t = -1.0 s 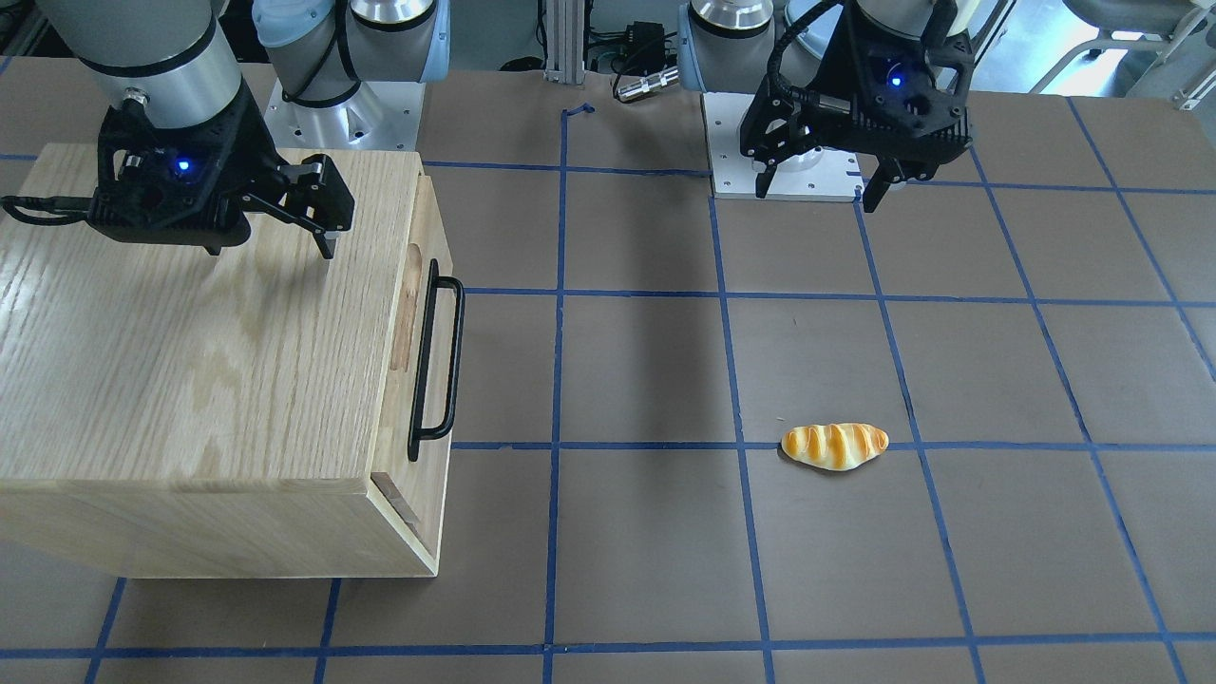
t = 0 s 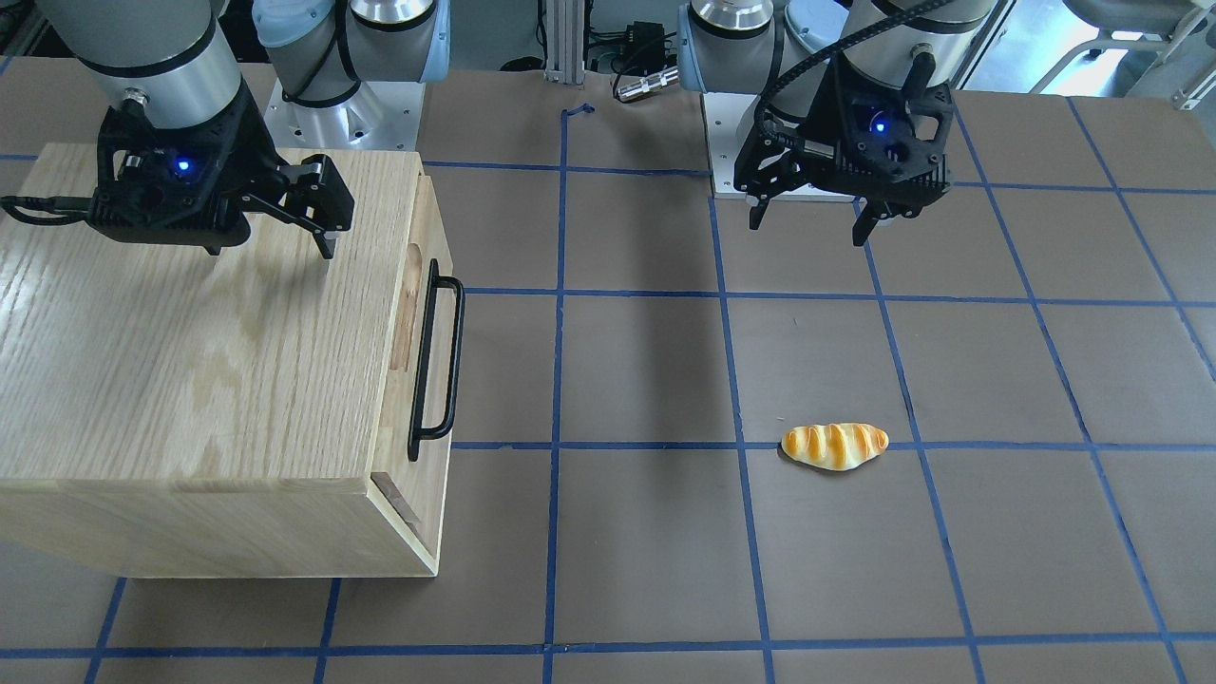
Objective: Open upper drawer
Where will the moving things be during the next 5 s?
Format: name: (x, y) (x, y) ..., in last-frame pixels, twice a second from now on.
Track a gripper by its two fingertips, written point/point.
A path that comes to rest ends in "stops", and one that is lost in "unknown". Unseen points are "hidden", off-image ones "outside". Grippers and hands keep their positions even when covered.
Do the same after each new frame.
wooden upper drawer with black handle: (285, 353) (285, 353) (285, 353) (285, 353) (285, 353) (285, 353) (285, 353) (285, 353) (296, 353) (308, 353) (320, 353)
robot's left gripper: (855, 233)/(758, 220) (843, 267)/(751, 259) (718, 349)/(634, 348) (589, 367)/(506, 360) (553, 361)/(470, 354) (540, 359)/(458, 350) (536, 358)/(454, 349) (534, 362)/(453, 353) (536, 368)/(455, 358) (547, 370)/(466, 357) (568, 374)/(486, 361)

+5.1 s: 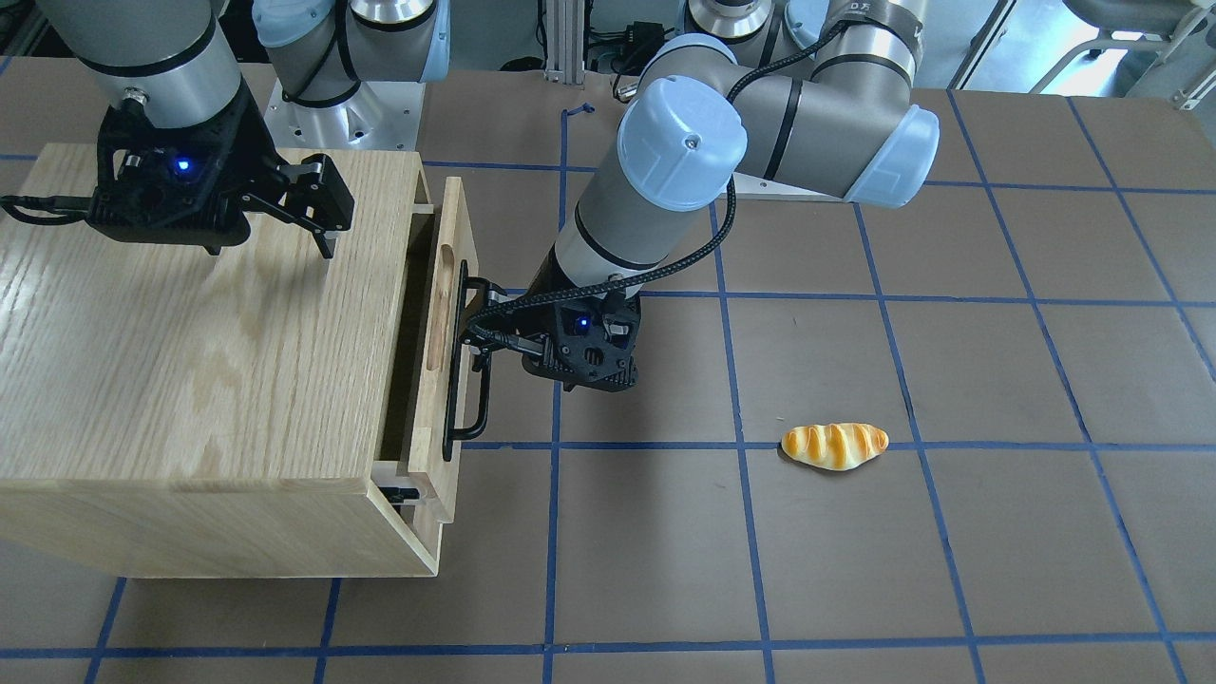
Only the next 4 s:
wooden upper drawer with black handle: (321, 353) (348, 353) (375, 353) (406, 353) (440, 353) (474, 353) (503, 353) (529, 353) (532, 353)
robot's left gripper: (570, 375)/(488, 362) (591, 382)/(509, 369) (612, 381)/(531, 367) (657, 377)/(576, 364) (682, 375)/(600, 362) (713, 376)/(632, 364) (747, 370)/(667, 361) (770, 365)/(689, 358) (825, 306)/(738, 301)

